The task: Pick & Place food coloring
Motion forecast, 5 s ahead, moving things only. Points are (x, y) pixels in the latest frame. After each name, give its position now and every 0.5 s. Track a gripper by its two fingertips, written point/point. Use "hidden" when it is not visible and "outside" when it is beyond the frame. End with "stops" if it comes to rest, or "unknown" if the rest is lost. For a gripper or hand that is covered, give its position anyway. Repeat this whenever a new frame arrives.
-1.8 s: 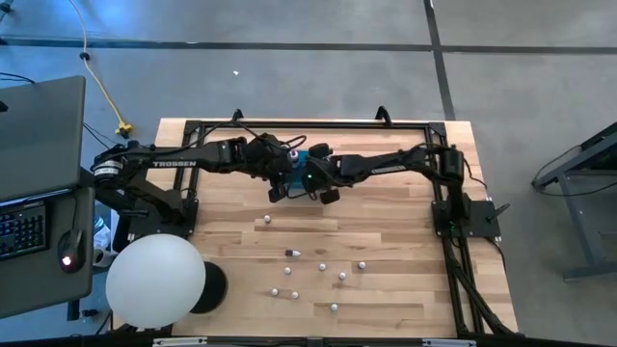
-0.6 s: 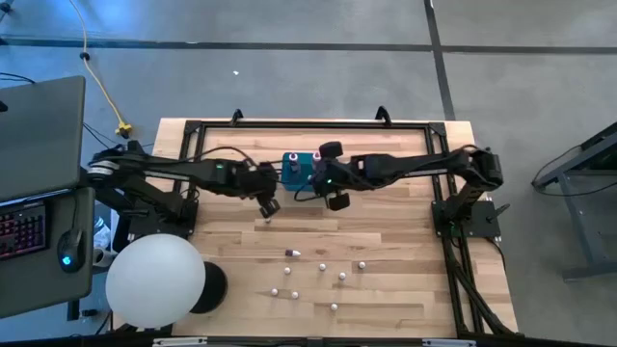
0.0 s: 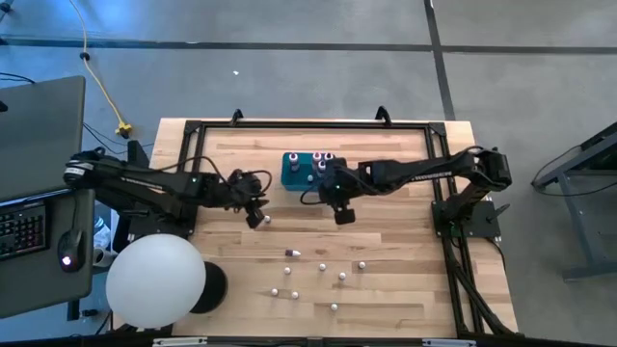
robot's left gripper: (267, 194)/(270, 200) (273, 202)/(275, 208) (274, 206)/(275, 212) (272, 212)/(274, 218) (267, 214)/(269, 220) (269, 216)/(270, 219) (273, 216)/(274, 218) (287, 204)/(289, 213) (289, 198)/(294, 209) (292, 201)/(294, 205) (298, 191)/(299, 194)

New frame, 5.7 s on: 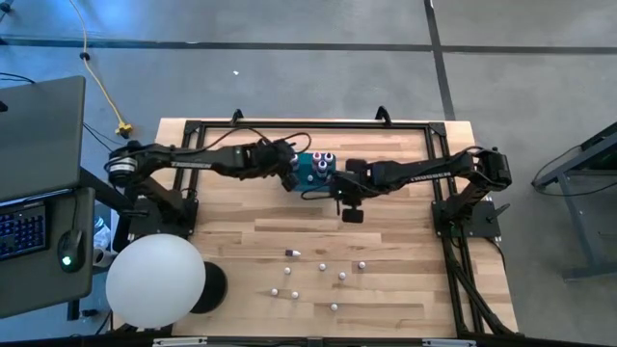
robot's left gripper: (291, 160)/(293, 163) (292, 169)/(295, 171) (292, 170)/(294, 173) (291, 168)/(296, 175) (304, 168)/(308, 176) (292, 184)/(296, 193) (290, 211)/(293, 221) (292, 234)/(292, 244) (295, 248)/(293, 258) stops
robot's right gripper: (345, 195)/(345, 191) (364, 176)/(366, 172) (367, 170)/(369, 165) (366, 172)/(368, 168) (366, 172)/(368, 168) (366, 175)/(367, 171) (365, 180)/(366, 176) (362, 180)/(364, 176) (357, 182)/(358, 177) stops

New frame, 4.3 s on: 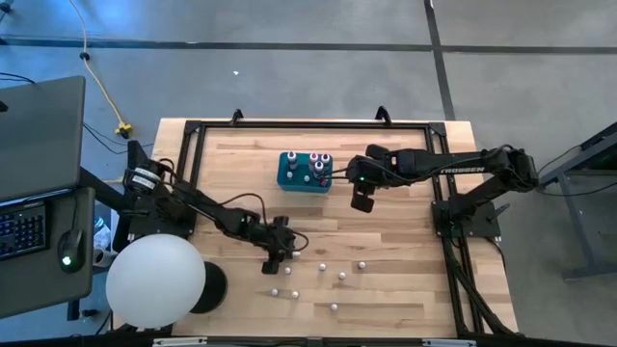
small dark food coloring bottle: (292, 254) (292, 254) (291, 253) hidden hidden hidden hidden (294, 175) (295, 178) hidden hidden
robot's left gripper: (294, 249)/(292, 259) (294, 249)/(293, 259) (292, 246)/(290, 255) (298, 240)/(298, 245) (299, 208)/(299, 213) (294, 177)/(294, 181) (290, 169)/(291, 173) (294, 175)/(295, 178) (294, 173)/(296, 181) (300, 170)/(303, 179) (300, 171)/(303, 180)
robot's right gripper: (355, 182)/(356, 177) (354, 183)/(355, 178) (354, 184)/(355, 179) (354, 184)/(355, 179) (354, 186)/(355, 181) (354, 185)/(355, 181) (354, 185)/(355, 181) (353, 182)/(354, 177) (342, 187)/(342, 180) (338, 215)/(336, 204) (328, 258)/(324, 247)

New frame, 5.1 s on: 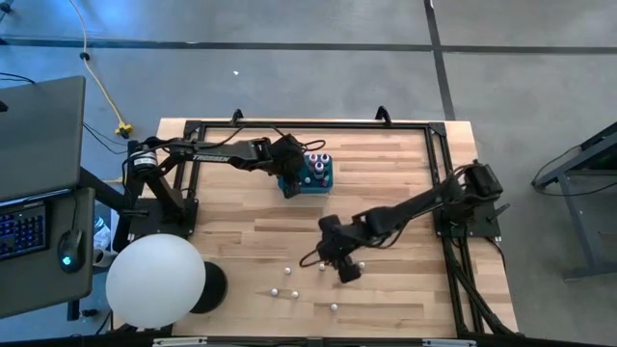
small white-capped food coloring bottle: (322, 267) hidden hidden hidden hidden hidden hidden hidden hidden (314, 182) (314, 182)
robot's left gripper: (300, 171)/(302, 180) (301, 173)/(303, 182) (299, 176)/(301, 185) (288, 190)/(289, 200) (287, 219)/(287, 230) (286, 223)/(286, 235) (286, 223)/(286, 235) (286, 223)/(286, 235) (289, 236)/(287, 248) (291, 267)/(287, 279) (293, 276)/(290, 288)
robot's right gripper: (325, 264)/(321, 253) (322, 272)/(319, 263) (320, 265)/(318, 261) (319, 253)/(318, 249) (317, 207)/(317, 203) (304, 186)/(304, 181) (305, 182)/(306, 177) (306, 184)/(307, 176) (304, 189)/(304, 181) (315, 213)/(315, 204) (330, 249)/(328, 240)

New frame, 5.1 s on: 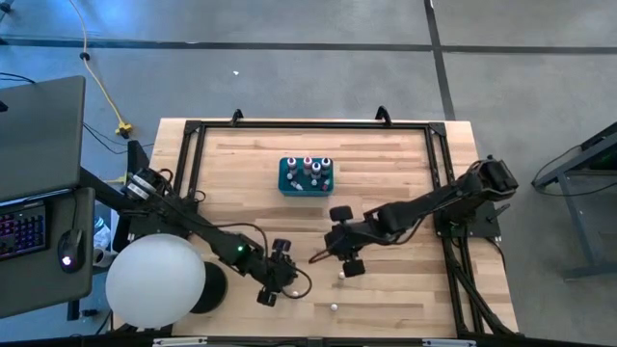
robot's left gripper: (293, 273)/(290, 285) (291, 268)/(289, 279) (291, 268)/(289, 278) (304, 261)/(304, 265) (317, 221)/(318, 226) (320, 185)/(321, 189) (319, 180)/(321, 184) (323, 185)/(324, 189) (322, 184)/(325, 192) (324, 191)/(327, 198) (323, 204)/(324, 212)
robot's right gripper: (330, 252)/(328, 244) (334, 266)/(332, 258) (338, 274)/(335, 265) (339, 268)/(337, 259) (357, 264)/(357, 255) (370, 259)/(371, 249) (372, 267)/(372, 258) (369, 271)/(370, 261) (369, 270)/(369, 261) (364, 273)/(365, 263) (361, 268)/(363, 259)

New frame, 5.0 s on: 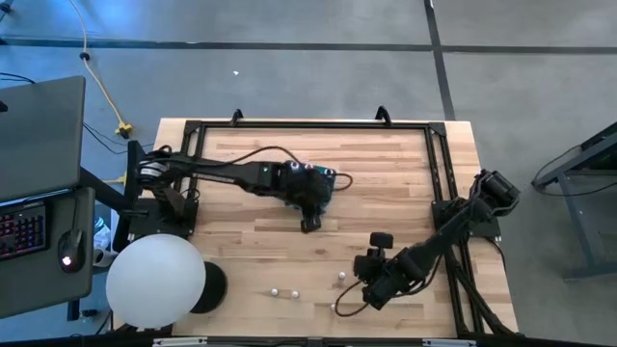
robot's left gripper: (323, 204)/(324, 212) (302, 221)/(304, 230) (288, 235)/(291, 245) (291, 240)/(294, 249) (293, 241)/(296, 250) (293, 241)/(296, 250) (293, 241)/(296, 250) (293, 241)/(296, 250) (294, 241)/(297, 251) (299, 250)/(302, 260) (299, 252)/(301, 261)
robot's right gripper: (361, 268)/(363, 259) (360, 263)/(362, 255) (360, 263)/(362, 255) (362, 261)/(364, 253) (364, 260)/(366, 253) (364, 263)/(366, 255) (371, 258)/(373, 250) (376, 259)/(378, 251) (359, 251)/(360, 246) (318, 196)/(319, 191) (322, 195)/(322, 190)

